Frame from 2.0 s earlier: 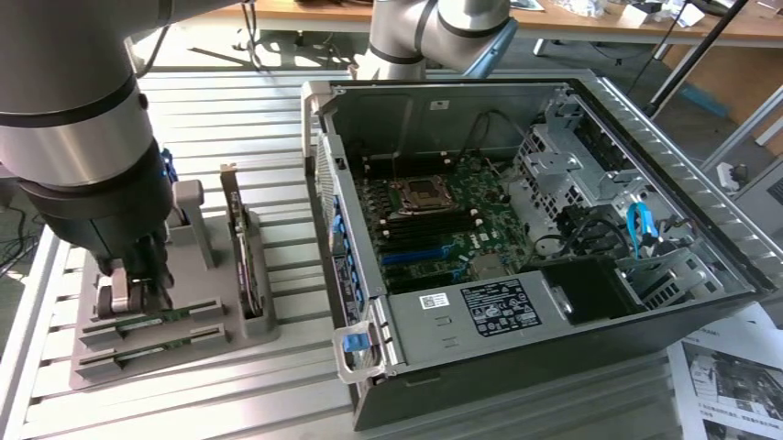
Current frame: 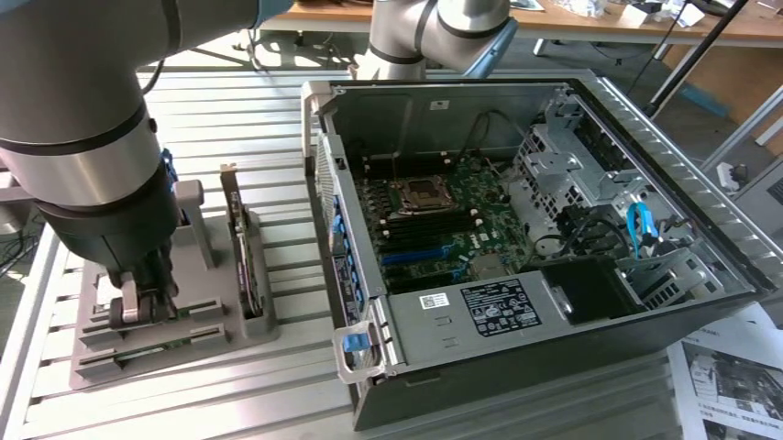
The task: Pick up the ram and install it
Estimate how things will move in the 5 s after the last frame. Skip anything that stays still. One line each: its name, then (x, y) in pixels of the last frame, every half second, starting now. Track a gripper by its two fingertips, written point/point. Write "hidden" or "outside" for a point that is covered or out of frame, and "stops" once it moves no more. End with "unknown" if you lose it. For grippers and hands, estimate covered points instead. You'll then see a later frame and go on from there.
black robot gripper: (143, 329)/(146, 313) (146, 332)/(148, 316) (149, 335)/(151, 319) (152, 339)/(154, 323) (154, 342)/(156, 326) (156, 345)/(158, 329) (158, 347)/(160, 331) (160, 351)/(163, 336) (161, 356)/(163, 341) (159, 362)/(161, 346) (154, 363)/(156, 347)

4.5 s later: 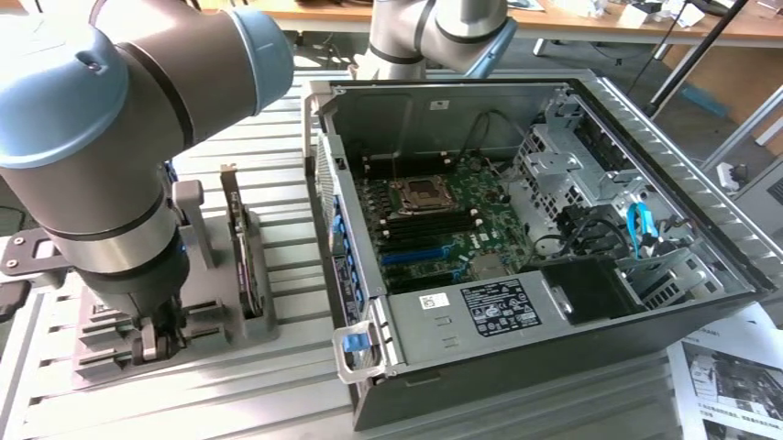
black robot gripper: (159, 362)/(161, 346) (154, 363)/(156, 347) (148, 365)/(151, 348) stops

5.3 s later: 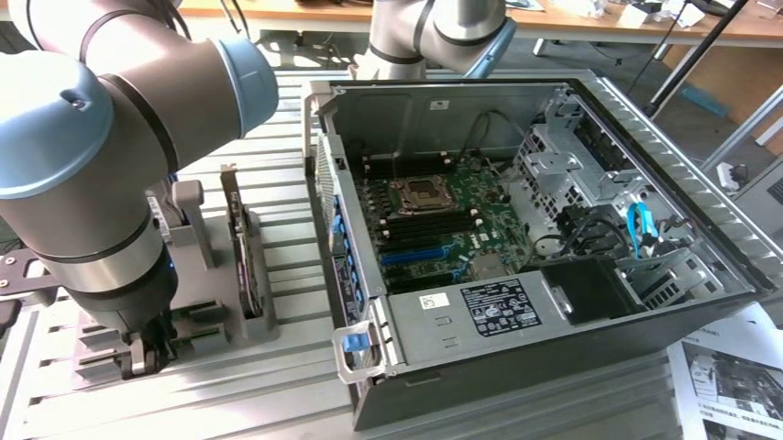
black robot gripper: (148, 367)/(149, 348) (148, 362)/(149, 349) (148, 357)/(148, 351) (148, 356)/(148, 351) (148, 355)/(148, 350) (147, 354)/(147, 349) (146, 353)/(146, 348) (145, 351)/(145, 346) stops

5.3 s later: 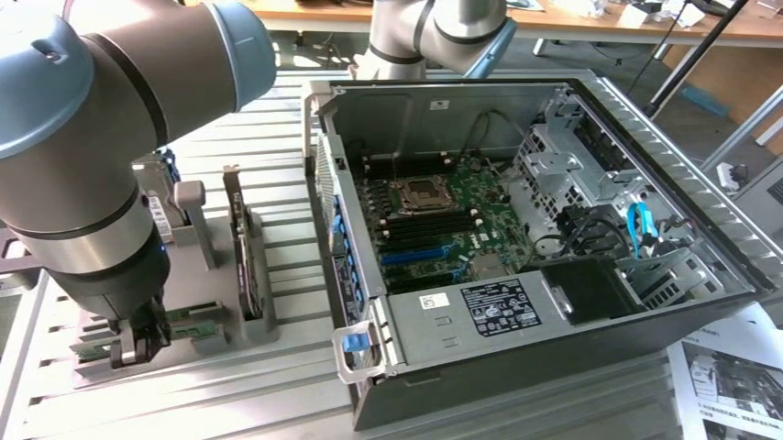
green RAM stick: (144, 340) (142, 337) (139, 334) (137, 331) (134, 328) (131, 325) (128, 321) (124, 318) (121, 315) (118, 311) (115, 307)
black robot gripper: (141, 347)/(141, 342) (138, 344)/(138, 339) (136, 341)/(136, 336) (133, 338)/(133, 334) (130, 336)/(130, 331) (127, 332)/(127, 328) (124, 329)/(124, 324) (121, 325)/(121, 320) (117, 321)/(117, 316) (114, 317)/(114, 312) (111, 313)/(111, 308)

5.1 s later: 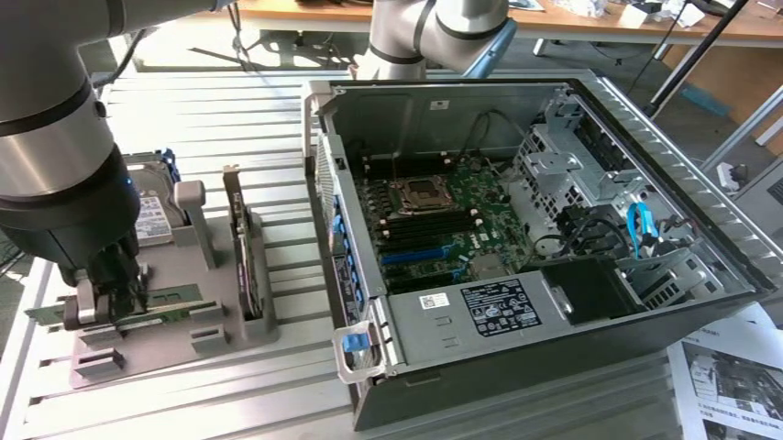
green RAM stick: (114, 306) (109, 301) (104, 295) (98, 288) (90, 278) (81, 265) (76, 258) (71, 252) (65, 245) stops
black robot gripper: (110, 312)/(110, 307) (106, 306)/(106, 301) (100, 299)/(100, 295) (94, 292)/(94, 288) (85, 282)/(85, 277) (75, 269)/(75, 264) (70, 261)/(70, 257) (64, 254)/(64, 249) (59, 246)/(59, 242) stops

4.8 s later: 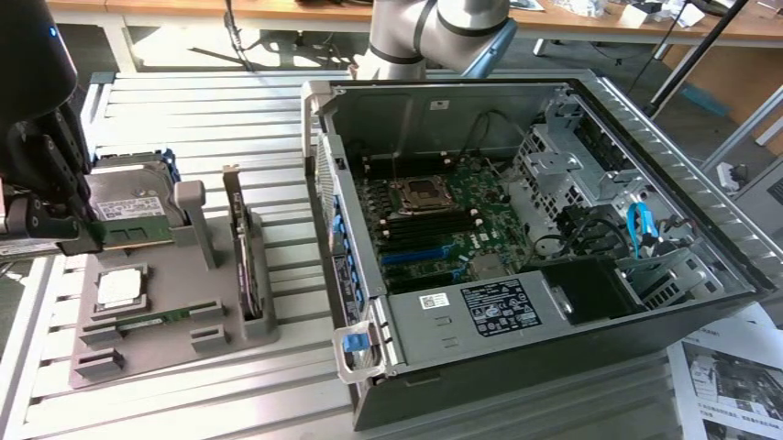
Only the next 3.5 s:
green RAM stick: (62, 241) (77, 239) (91, 237) (105, 236) (117, 234) (134, 232) (155, 231) (179, 228)
black robot gripper: (56, 242)/(56, 237) (71, 240)/(71, 235) (86, 238)/(86, 233) (102, 236)/(102, 231) (115, 234)/(115, 229) (132, 232)/(132, 227) (154, 229)/(154, 224) (180, 227)/(180, 222)

